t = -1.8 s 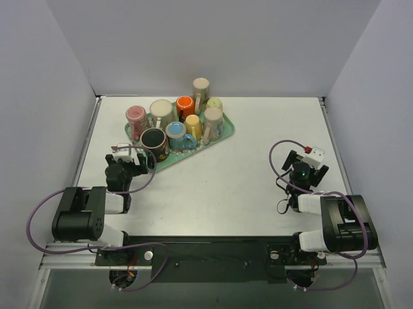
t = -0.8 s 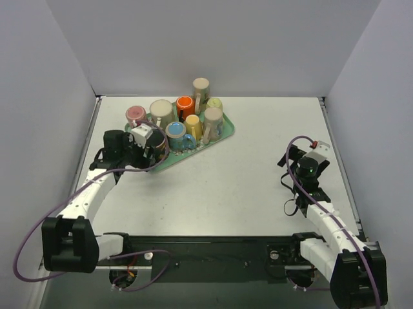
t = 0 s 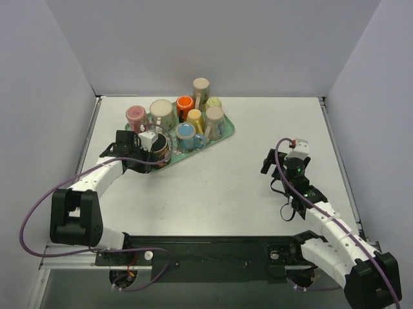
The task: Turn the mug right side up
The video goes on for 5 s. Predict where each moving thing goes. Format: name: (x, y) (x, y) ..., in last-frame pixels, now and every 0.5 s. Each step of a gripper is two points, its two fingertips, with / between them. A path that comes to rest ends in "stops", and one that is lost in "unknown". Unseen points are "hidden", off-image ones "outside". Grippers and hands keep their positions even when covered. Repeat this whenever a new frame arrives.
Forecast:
black mug with red interior: (157, 149) (155, 126) (163, 130) (162, 139) (165, 142) (170, 141) (174, 141) (201, 154) (265, 146) (275, 155) (283, 164)
robot's left gripper: (147, 166)/(150, 168) (152, 144)/(154, 144) (166, 143)/(168, 144) (168, 142)/(170, 141) (172, 142)/(174, 140) (174, 141)/(175, 139) (174, 141)/(175, 137) (164, 141)/(174, 133) (151, 135)/(168, 138) (159, 141)/(175, 146) (190, 135)/(200, 153)
robot's right gripper: (265, 161)/(287, 165) (202, 157)/(223, 150) (176, 141)/(193, 138) (172, 182)/(189, 164) (168, 174)/(169, 163) (178, 153)/(178, 143) (182, 146)/(182, 144) (209, 159)/(210, 157) (278, 147)/(280, 146) (294, 166)/(296, 166) (289, 153)/(312, 161)

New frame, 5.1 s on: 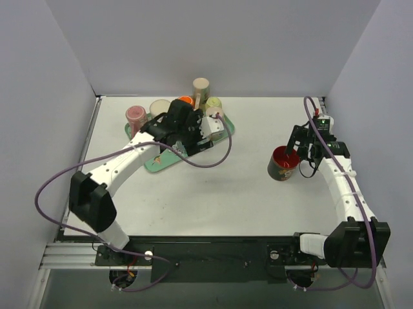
blue mug with orange interior: (187, 138) (187, 138) (185, 140) (178, 144) (173, 141) (189, 126) (203, 135) (203, 155) (201, 155) hidden (250, 169)
robot's left gripper: (196, 129)/(202, 148) (200, 129)/(200, 144) (198, 134)/(197, 143) (193, 147)/(192, 150) (183, 131)/(185, 135) (177, 116)/(180, 119) (189, 124)/(192, 126) (195, 138)/(197, 142) (195, 142)/(197, 147) (172, 118)/(187, 129) (154, 120)/(171, 125)
robot's right gripper: (290, 151)/(313, 158) (282, 159)/(306, 164) (282, 162)/(307, 167) (282, 162)/(307, 167) (275, 162)/(301, 165) (241, 162)/(265, 157) (205, 158)/(224, 149) (211, 148)/(227, 137) (202, 158)/(203, 157) (238, 172)/(241, 171) (243, 170)/(245, 169)

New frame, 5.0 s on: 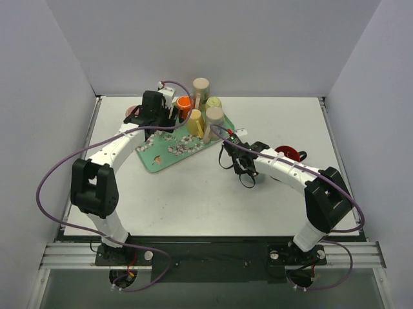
cream floral mug with green interior: (163, 115) (164, 115) (163, 115) (163, 118) (164, 116) (191, 117) (204, 129) (216, 144) (214, 168) stops
robot's left gripper: (155, 120)/(172, 125) (146, 123)/(161, 127) (152, 121)/(159, 124) (154, 125)/(157, 126) (154, 126)/(157, 126) (177, 129)/(179, 129) (194, 137)/(195, 137) (159, 119)/(176, 123) (143, 118)/(163, 123) (146, 121)/(166, 126) (153, 120)/(170, 125)
robot's right gripper: (243, 170)/(245, 169) (240, 169)/(244, 169) (236, 165)/(250, 163) (238, 163)/(256, 161) (208, 165)/(225, 162) (192, 143)/(207, 141) (204, 130)/(207, 130) (213, 149)/(215, 148) (207, 178)/(209, 178) (202, 178)/(213, 173) (218, 164)/(234, 158)

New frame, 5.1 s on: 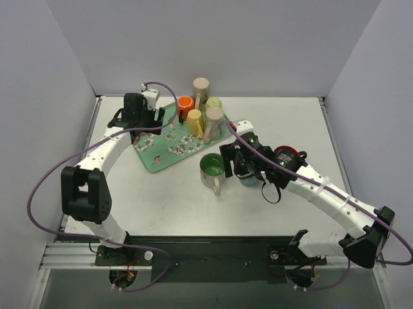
pink patterned mug: (137, 122) (139, 122) (142, 123) (157, 121) (182, 116) (186, 120) (228, 148) (226, 186) (222, 201) stops
robot's left gripper: (142, 122)/(160, 127) (124, 129)/(141, 132) (135, 131)/(137, 131) (145, 122)/(148, 122) (177, 130)/(178, 130) (182, 140)/(183, 140) (148, 132)/(162, 135) (142, 133)/(158, 137) (141, 133)/(158, 138) (151, 134)/(168, 140) (174, 125)/(189, 131)
robot's right gripper: (225, 167)/(243, 161) (229, 168)/(248, 163) (230, 170)/(248, 165) (222, 164)/(240, 159) (193, 141)/(211, 136) (183, 131)/(185, 130) (222, 151)/(224, 150) (229, 208)/(231, 206) (213, 211)/(215, 209) (207, 213)/(220, 201) (237, 183)/(259, 175)

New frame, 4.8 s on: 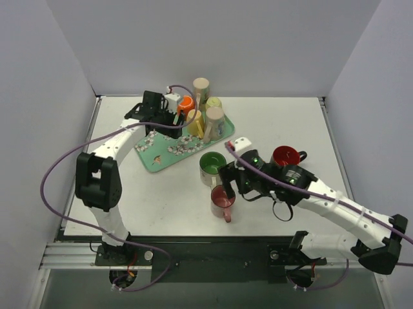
yellow mug: (196, 122) (196, 122) (195, 122) (192, 123) (190, 124) (183, 111) (201, 114) (215, 123) (234, 143) (253, 189) (255, 200)
robot's left gripper: (167, 127)/(182, 134) (189, 125)/(205, 128) (181, 126)/(198, 127) (180, 127)/(190, 129) (184, 126)/(185, 126) (169, 117)/(170, 117) (191, 120)/(192, 120) (203, 129)/(204, 129) (178, 124)/(192, 129) (169, 125)/(185, 133) (172, 130)/(188, 139)
robot's right gripper: (223, 187)/(244, 176) (241, 183)/(263, 177) (240, 186)/(261, 180) (238, 187)/(258, 181) (238, 187)/(258, 181) (225, 176)/(247, 170) (211, 129)/(227, 129) (209, 122)/(215, 123) (224, 143)/(227, 143) (247, 200)/(250, 199) (243, 206)/(245, 205)

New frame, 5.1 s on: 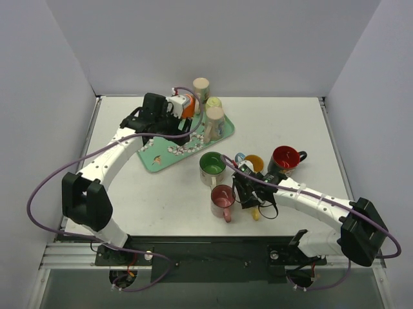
tall cream mug with blue design: (214, 124) (214, 124) (214, 124) (215, 124) (197, 98) (214, 94) (227, 103) (237, 121) (272, 159) (291, 190) (288, 191)
robot's left gripper: (174, 130)/(190, 139) (199, 129)/(212, 140) (204, 127)/(210, 132) (206, 130)/(208, 132) (188, 109)/(191, 109) (206, 109)/(208, 110) (218, 127)/(220, 128) (216, 131)/(224, 135) (200, 121)/(215, 130) (184, 113)/(200, 122) (181, 116)/(196, 124)
robot's right gripper: (242, 205)/(246, 204) (240, 195)/(263, 189) (253, 193)/(278, 188) (255, 194)/(281, 190) (249, 184)/(273, 179) (220, 140)/(240, 133) (222, 125)/(234, 121) (229, 132)/(232, 130) (265, 150)/(268, 150) (286, 187)/(289, 187) (279, 186)/(282, 187)

